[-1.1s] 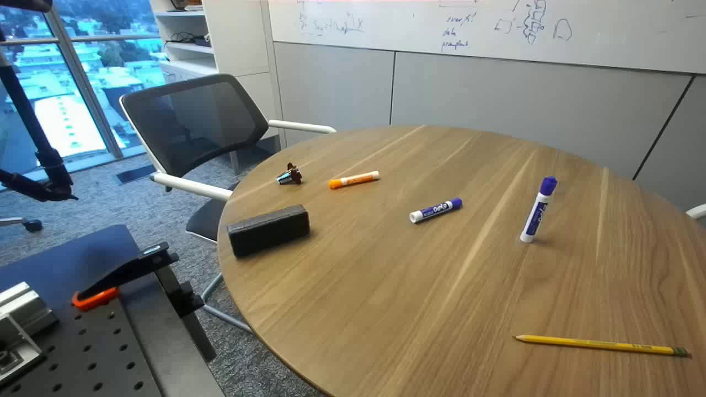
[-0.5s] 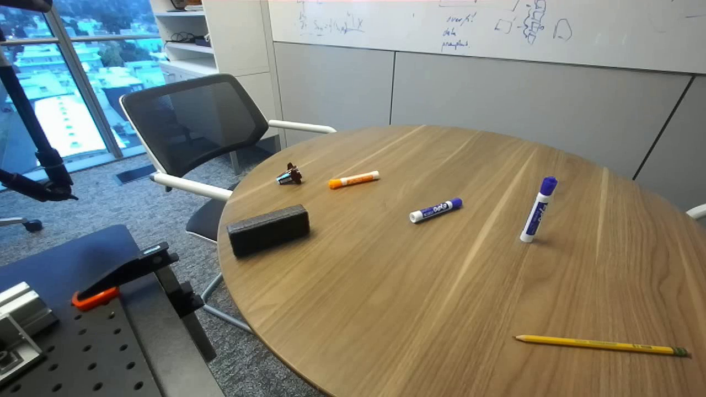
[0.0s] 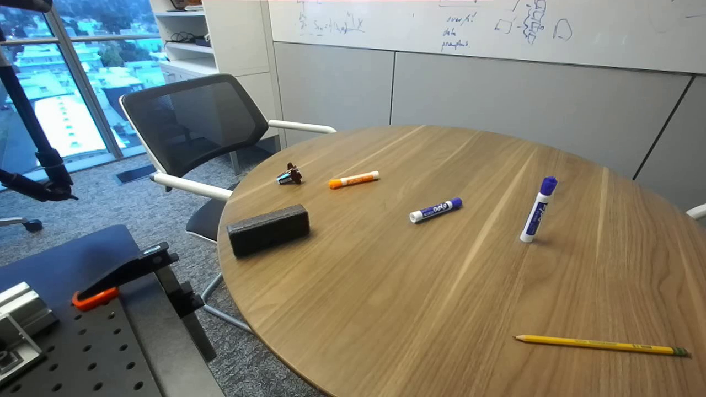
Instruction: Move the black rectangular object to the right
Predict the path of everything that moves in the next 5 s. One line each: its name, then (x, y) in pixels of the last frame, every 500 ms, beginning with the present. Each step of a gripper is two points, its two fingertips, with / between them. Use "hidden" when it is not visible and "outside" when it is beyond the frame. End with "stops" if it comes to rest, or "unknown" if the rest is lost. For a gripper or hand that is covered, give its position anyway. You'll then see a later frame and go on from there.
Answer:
black rectangular eraser: (268, 230) (268, 230) (268, 230) (268, 230) (268, 230) (268, 230) (268, 230) (268, 230) (267, 230) (270, 226) (329, 226)
gripper: outside outside outside outside outside (241, 126)/(217, 115) (266, 211)/(241, 190) (281, 234)/(256, 213) (280, 238)/(262, 221) (277, 228)/(270, 221) (329, 233)/(322, 222)

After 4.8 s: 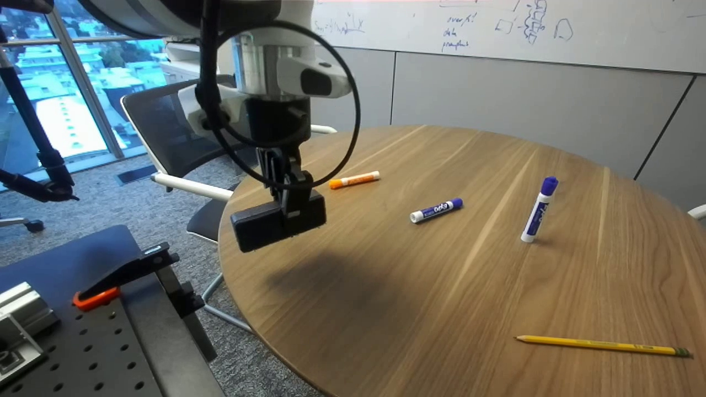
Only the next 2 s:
black rectangular eraser: (278, 221) (405, 233) (437, 253) (444, 256) (449, 257)
gripper: (291, 227)/(284, 219) (413, 247)/(403, 233) (452, 262)/(441, 250) (455, 265)/(444, 253) (467, 258)/(431, 232)

